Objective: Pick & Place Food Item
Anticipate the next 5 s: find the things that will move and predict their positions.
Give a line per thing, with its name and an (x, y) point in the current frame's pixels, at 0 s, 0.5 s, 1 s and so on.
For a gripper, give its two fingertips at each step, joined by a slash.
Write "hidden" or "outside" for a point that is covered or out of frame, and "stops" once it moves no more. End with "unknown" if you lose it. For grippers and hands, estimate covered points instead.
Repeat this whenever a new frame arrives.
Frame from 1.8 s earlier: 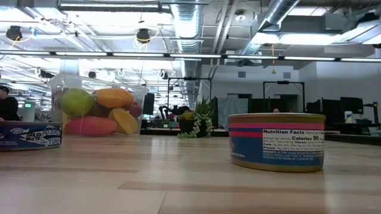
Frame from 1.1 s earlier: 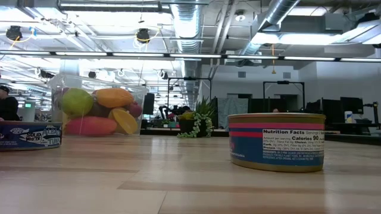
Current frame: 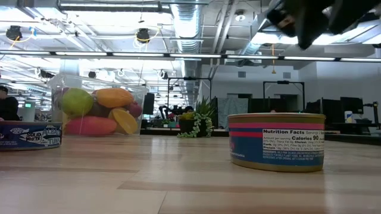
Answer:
pink and blue salmon can: (276, 142) (262, 140) (248, 138) (262, 139) (284, 140) (307, 142) (293, 141) (263, 137) (249, 136) (255, 136) (272, 103)
robot's right gripper: (326, 32)/(303, 44) (335, 112)/(300, 112) (282, 136)/(280, 136) (278, 115)/(278, 115) (285, 42)/(285, 42) (348, 59)/(326, 65) (339, 130)/(313, 127) (268, 123)/(259, 121) (262, 126)/(260, 125) (265, 123)/(265, 123) (279, 74)/(279, 74)

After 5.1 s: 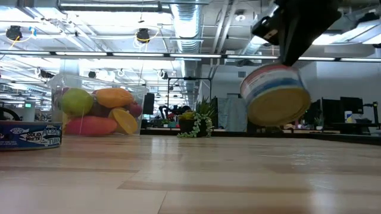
pink and blue salmon can: (276, 95) (359, 25) hidden hidden hidden hidden hidden hidden hidden hidden hidden
blue tuna can: (25, 136) (25, 136) (25, 136) (25, 136) (25, 136) (25, 136) (25, 136) (44, 136) (160, 138) (292, 138) (295, 138)
robot's left gripper: outside outside outside outside outside outside (52, 76)/(52, 76) (38, 115)/(38, 115) (212, 105)/(212, 105) outside outside
robot's right gripper: (283, 66)/(283, 66) outside outside outside outside outside outside outside outside outside (309, 37)/(299, 45)

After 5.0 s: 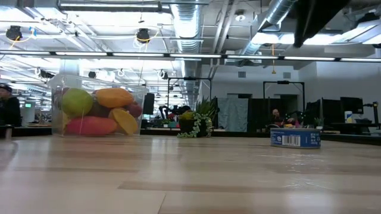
blue tuna can: (295, 138) (295, 138) (295, 138) (295, 138) (295, 138) (295, 138) (296, 138) (297, 138) (302, 139) (302, 139) (298, 126)
robot's left gripper: outside outside outside (99, 5)/(99, 5) (109, 36)/(109, 36) (109, 35)/(109, 35) (97, 9)/(97, 9) (101, 50)/(101, 50) (101, 46)/(101, 46) stops
robot's right gripper: (309, 37)/(299, 45) (299, 100)/(291, 103) (295, 111)/(288, 112) (296, 124)/(290, 124) (296, 125)/(290, 125) (292, 126)/(287, 127) (287, 126)/(284, 127) (292, 126)/(287, 127) (308, 134)/(302, 133) (315, 135)/(315, 135) (307, 109)/(307, 109)

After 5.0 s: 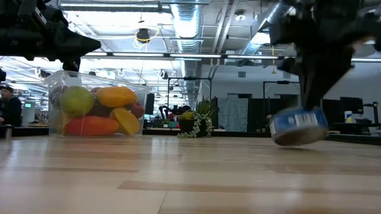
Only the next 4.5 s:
blue tuna can: (298, 126) (354, 27) hidden hidden hidden hidden hidden hidden hidden hidden
robot's right gripper: (307, 109)/(307, 109) outside outside outside outside outside outside (325, 4)/(325, 4) (325, 39)/(325, 39) (323, 40)/(323, 40)

